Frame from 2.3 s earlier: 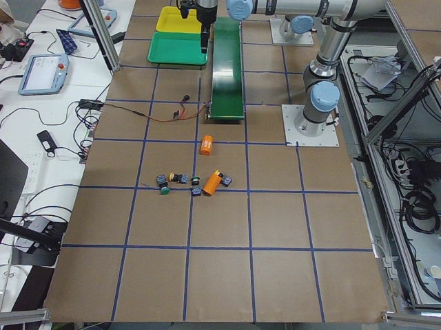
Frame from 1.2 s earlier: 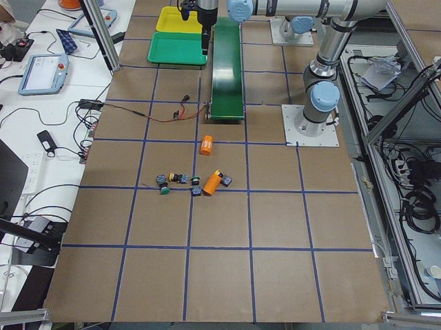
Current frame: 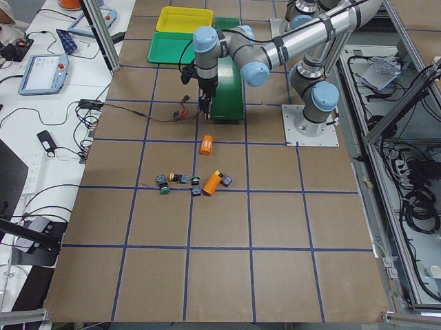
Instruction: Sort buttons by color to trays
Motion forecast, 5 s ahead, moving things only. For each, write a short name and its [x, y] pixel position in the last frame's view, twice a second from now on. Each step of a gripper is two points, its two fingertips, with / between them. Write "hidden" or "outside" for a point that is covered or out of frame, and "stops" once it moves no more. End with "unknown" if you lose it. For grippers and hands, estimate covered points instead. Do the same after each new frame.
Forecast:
orange cylinder with white print: [206, 145] [206, 145] [206, 145] [206, 145] [206, 145] [206, 143] [208, 121] [209, 100] [216, 93] [226, 92] [227, 91]
robot's left gripper: [207, 114]/[214, 99] [208, 135]/[223, 124] [204, 140]/[221, 133] [199, 148]/[216, 141] [198, 149]/[215, 143] [200, 148]/[212, 144] [200, 134]/[210, 132] [202, 101]/[212, 101] [218, 89]/[227, 89] [224, 91]/[234, 90] [217, 92]/[234, 90]

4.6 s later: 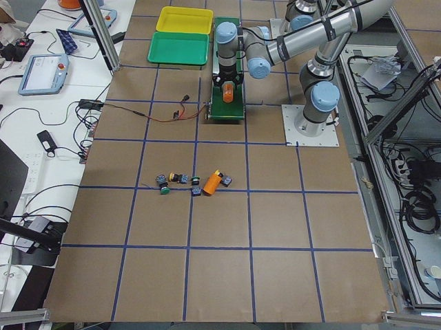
orange cylinder with white print: [228, 92] [227, 90] [227, 88] [227, 85] [227, 82] [227, 79] [227, 77] [227, 74] [227, 72] [227, 69] [227, 67]
plain orange cylinder: [212, 184] [212, 184] [212, 184] [212, 184] [212, 184] [213, 185] [213, 186] [213, 187] [213, 187] [213, 187] [211, 166]
robot's left gripper: [223, 91]/[234, 90] [214, 93]/[232, 91] [205, 116]/[224, 112] [201, 145]/[219, 139] [200, 176]/[219, 168] [202, 186]/[221, 177] [204, 187]/[222, 178] [204, 187]/[222, 178] [203, 189]/[220, 181] [207, 188]/[216, 183] [207, 176]/[217, 172]

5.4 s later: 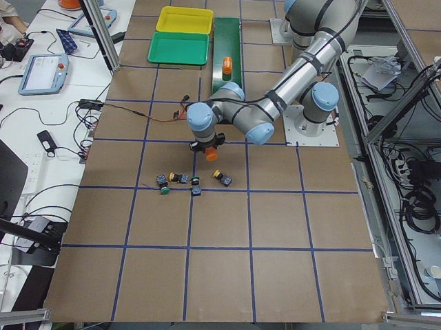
orange cylinder with white print: [227, 65] [227, 63] [227, 61] hidden hidden hidden [227, 52] [227, 50] [227, 48] [227, 47] hidden
plain orange cylinder: [210, 151] [216, 124] [222, 97] hidden hidden hidden [226, 85] [226, 83] [227, 81] [227, 78] [227, 76]
yellow push button: [223, 178] [223, 178] [223, 178] [223, 178] [223, 178] [223, 178] [223, 178] [223, 178] [223, 178] [222, 169] [222, 139]
robot's left gripper: [205, 151]/[215, 148] [209, 114]/[219, 112] [219, 90]/[228, 89] [221, 93]/[230, 92] [214, 94]/[231, 93] [209, 114]/[225, 110] [214, 149]/[228, 139] [218, 175]/[230, 163] [219, 186]/[229, 175] [221, 180]/[227, 175] [208, 144]/[216, 141]

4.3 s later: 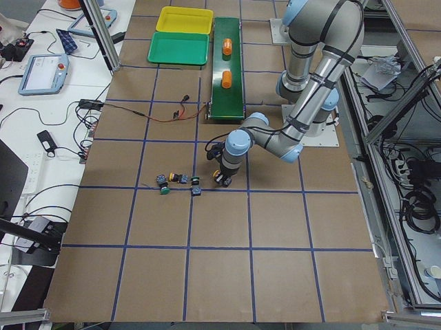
orange cylinder with white print: [227, 47] hidden hidden hidden hidden [227, 36] [227, 34] [227, 32] [227, 31] [227, 29] [227, 27]
plain orange cylinder: [227, 79] [227, 76] [227, 74] [227, 71] [227, 69] [227, 67] [227, 64] [227, 62] [227, 60] [227, 58] [227, 56]
yellow push button: [223, 178] [222, 148] [221, 118] [221, 91] [223, 90] [226, 89] [226, 88] [226, 85] [225, 83] [225, 81] [225, 79]
robot's left gripper: [222, 182]/[227, 177] [212, 158]/[219, 154] [207, 114]/[215, 112] [219, 94]/[227, 94] [218, 94]/[232, 94] [207, 102]/[226, 102] [181, 124]/[201, 122] [159, 160]/[180, 156] [151, 180]/[172, 175] [153, 185]/[173, 180] [155, 187]/[174, 182]

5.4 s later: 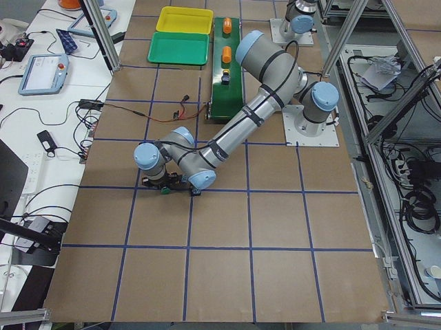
orange cylinder with white print: [227, 25] [227, 24] [227, 22] [227, 20] [227, 18] [227, 16] [228, 15] [228, 13] stops
plain orange cylinder: [227, 54] [227, 52] [227, 50] [227, 49] hidden hidden hidden [227, 39] [227, 37] [227, 35] [227, 33]
yellow push button: [225, 77] [225, 75] [225, 72] [225, 71] hidden hidden hidden [226, 60] [226, 58] [226, 56] [226, 54]
green push button: [163, 184] [163, 166] [168, 142] [191, 112] [209, 97] [226, 83] [226, 83] [225, 83] [225, 80] [225, 77] [225, 75]
robot's left gripper: [160, 186]/[170, 184] [157, 179]/[167, 178] [165, 138]/[174, 138] [191, 105]/[199, 106] [214, 88]/[222, 88] [223, 85]/[231, 86] [213, 88]/[230, 89] [201, 112]/[219, 108] [190, 143]/[207, 135] [185, 168]/[201, 158] [181, 181]/[196, 169]
robot's right gripper: outside outside outside outside outside outside outside [207, 1]/outside stops

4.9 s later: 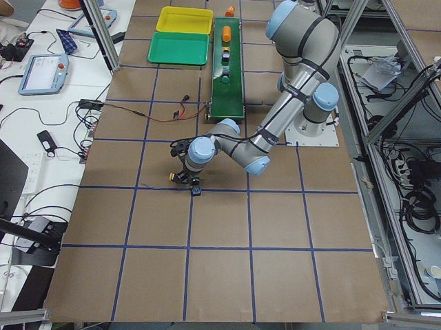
plain orange cylinder: [227, 34] [227, 32] [227, 30] [227, 28] [227, 26] [227, 24] hidden hidden hidden [227, 16] [227, 14]
yellow push button: [226, 54] [226, 52] [226, 50] [226, 48] [226, 46] [226, 43] hidden hidden hidden [200, 8] [194, 11]
green push button: [225, 75] [225, 73] [225, 71] [225, 69] hidden hidden hidden hidden hidden [225, 55] [225, 53]
yellow push button: [178, 178] [177, 173] [176, 168] [177, 160] [194, 127] [212, 95] [226, 86] [232, 83] [232, 80] [233, 78] [232, 76]
robot's left gripper: [181, 180]/[196, 168] [181, 183]/[194, 170] [182, 181]/[191, 171] [178, 167]/[185, 162] [184, 129]/[191, 125] [208, 97]/[216, 95] [227, 85]/[235, 86] [226, 83]/[239, 85] [207, 108]/[225, 108] [190, 146]/[210, 143] [188, 177]/[208, 174]
robot's right gripper: [207, 2]/outside [209, 10]/[224, 7] [206, 23]/[222, 21] [211, 34]/[226, 32] [215, 40]/[230, 37] [218, 43]/[232, 40] [220, 45]/[234, 41] [222, 44]/[230, 43] [214, 38]/[221, 37] [197, 14]/[203, 13] [190, 16]/[196, 15]

